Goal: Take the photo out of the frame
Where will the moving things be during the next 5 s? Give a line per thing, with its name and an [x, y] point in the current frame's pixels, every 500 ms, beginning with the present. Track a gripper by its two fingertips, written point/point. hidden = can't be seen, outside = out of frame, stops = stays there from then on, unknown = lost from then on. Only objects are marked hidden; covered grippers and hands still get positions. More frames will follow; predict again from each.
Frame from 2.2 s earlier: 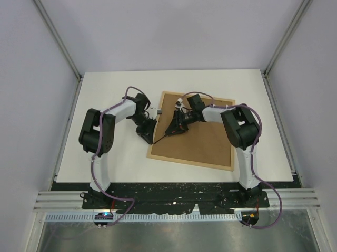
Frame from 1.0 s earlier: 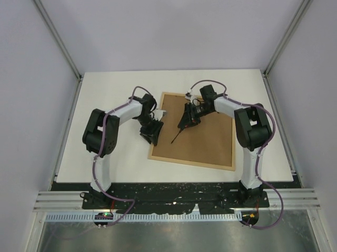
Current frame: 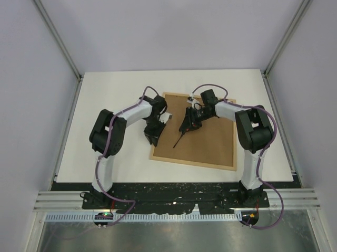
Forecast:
wooden picture frame: [197, 128] [201, 136] [201, 136] [201, 136] [201, 136] [201, 137] [201, 138] stops
red-handled screwdriver: [182, 135] [183, 136] [183, 137] [185, 116] [184, 109] [181, 111] [179, 113] [178, 114] [176, 116] [174, 117] [187, 124]
robot's left gripper: [154, 145]/[155, 145] [155, 144]/[156, 145] [155, 144]/[156, 144] [158, 123]/[163, 123] [157, 126]/[162, 126] [162, 132]/[164, 132] [161, 133]/[163, 133] [161, 133]/[163, 133] [161, 135]/[162, 135] [159, 134]/[163, 134] [159, 127]/[165, 128]
robot's right gripper: [180, 131]/[183, 131] [180, 132]/[182, 133] [180, 132]/[182, 133] [181, 112]/[183, 113] [180, 105]/[182, 107] [177, 106]/[179, 108] [176, 110]/[177, 112] [174, 111]/[175, 113] [166, 109]/[168, 110] [168, 112]/[170, 113] [180, 121]/[183, 121]

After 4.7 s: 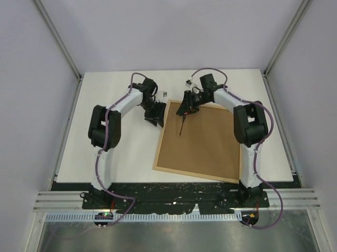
wooden picture frame: [201, 140] [201, 141] [202, 141] [202, 141] [201, 141] [200, 141] [200, 141] [197, 144] [194, 147] [191, 143] [191, 140]
red-handled screwdriver: [184, 118] [190, 130] [190, 131] [190, 131] [190, 131] [191, 127] [190, 110] [187, 102] [180, 102] [173, 103] [171, 102]
robot's left gripper: [157, 126]/[163, 126] [160, 130]/[166, 131] [161, 130]/[166, 132] [162, 130]/[165, 131] [161, 131]/[163, 131] [159, 126]/[164, 126] [158, 117]/[165, 118] [162, 127]/[163, 127] [155, 134]/[156, 134] [150, 131]/[150, 131] [149, 130]/[157, 129]
robot's right gripper: [176, 114]/[178, 115] [182, 127]/[184, 128] [183, 128]/[185, 128] [183, 129]/[185, 129] [181, 129]/[184, 129] [185, 121]/[186, 122] [185, 104]/[187, 105] [183, 93]/[185, 94] [174, 95]/[176, 96] [168, 98]/[170, 99] [165, 96]/[167, 98]

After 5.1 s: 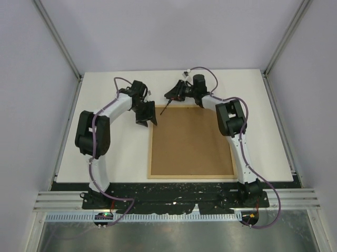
red-handled screwdriver: [170, 101] [167, 103] [164, 104] [163, 105] [157, 111] [151, 117] [163, 109] [175, 102] [177, 101] [178, 104] [180, 109]
robot's left gripper: [148, 125]/[156, 124] [147, 121]/[151, 120] [149, 122]/[152, 121] [150, 123]/[151, 122] [147, 127]/[148, 127] [145, 126]/[146, 126] [146, 124]/[148, 123] [158, 112]/[165, 110] [176, 112]/[180, 111] [176, 116]/[176, 116] [177, 124]/[177, 124]
robot's right gripper: [164, 96]/[166, 98] [160, 98]/[161, 99] [158, 99]/[159, 101] [157, 101]/[158, 102] [150, 103]/[152, 104] [145, 114]/[148, 115] [155, 96]/[157, 97] [168, 99]/[169, 100] [170, 94]/[170, 96] [174, 96]/[175, 99] [178, 104]/[178, 104]

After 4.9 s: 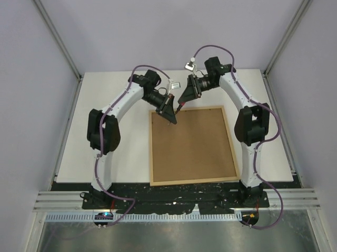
red-handled screwdriver: [180, 108] [179, 115] [178, 116] [178, 117] [178, 117] [178, 118] [176, 119] [178, 119] [181, 123] [182, 127] [179, 132]
robot's left gripper: [177, 123]/[177, 123] [176, 128]/[176, 128] [175, 129]/[175, 129] [176, 129]/[176, 129] [175, 129]/[175, 129] [174, 130]/[174, 130] [168, 127]/[172, 128] [141, 121]/[150, 123] [143, 122]/[153, 123] [149, 124]/[155, 125] [148, 124]/[154, 125]
robot's right gripper: [178, 103]/[178, 103] [176, 114]/[175, 112] [177, 117]/[176, 115] [175, 115]/[174, 114] [176, 116]/[175, 114] [175, 118]/[175, 117] [175, 119]/[174, 118] [175, 117]/[175, 118] [181, 124]/[183, 123] [182, 127]/[184, 127] [179, 132]/[181, 131]

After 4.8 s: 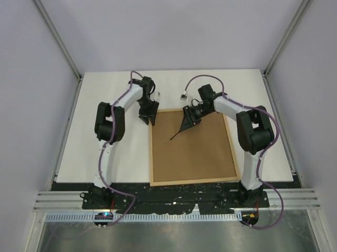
red-handled screwdriver: [181, 130] [175, 139] [175, 144] [175, 146] [175, 147] [174, 150] [172, 154] [174, 149] [192, 134] [214, 124] [219, 120]
robot's left gripper: [149, 124]/[154, 125] [149, 124]/[153, 124] [149, 124]/[152, 124] [150, 124]/[152, 124] [151, 117]/[156, 116] [149, 120]/[154, 120] [152, 119]/[153, 119] [151, 118]/[151, 118] [148, 95]/[158, 96] [159, 95]/[167, 108] [159, 93]/[162, 107]
robot's right gripper: [180, 130]/[182, 130] [175, 140]/[176, 138] [175, 145]/[176, 143] [175, 147]/[176, 146] [175, 147]/[176, 146] [175, 149]/[176, 148] [172, 155]/[173, 153] [173, 153]/[174, 152] [189, 130]/[190, 129] [214, 124]/[217, 123] [221, 118]/[224, 116]

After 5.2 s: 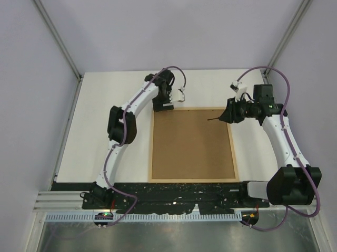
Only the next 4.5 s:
wooden picture frame: [192, 143] [192, 143] [192, 143] [192, 143] [191, 143] [186, 146] [180, 151] [180, 151] [180, 151] [185, 143]
red-handled screwdriver: [222, 118] [221, 118] [220, 118] [219, 117] [218, 117] [217, 117] [216, 117] [219, 117] [215, 114] [206, 100]
robot's left gripper: [156, 99]/[158, 111] [155, 104]/[156, 116] [150, 111]/[153, 120] [145, 111]/[150, 118] [152, 114]/[156, 122] [141, 122]/[147, 128] [138, 122]/[146, 128] [151, 105]/[156, 118] [151, 110]/[155, 122] [152, 117]/[155, 125]
robot's right gripper: [220, 118]/[223, 117] [219, 118]/[222, 116] [218, 118]/[221, 116] [218, 117]/[221, 115] [218, 117]/[221, 115] [217, 117]/[220, 116] [216, 117]/[219, 115] [218, 117]/[220, 116] [213, 122]/[217, 121] [208, 105]/[212, 103]

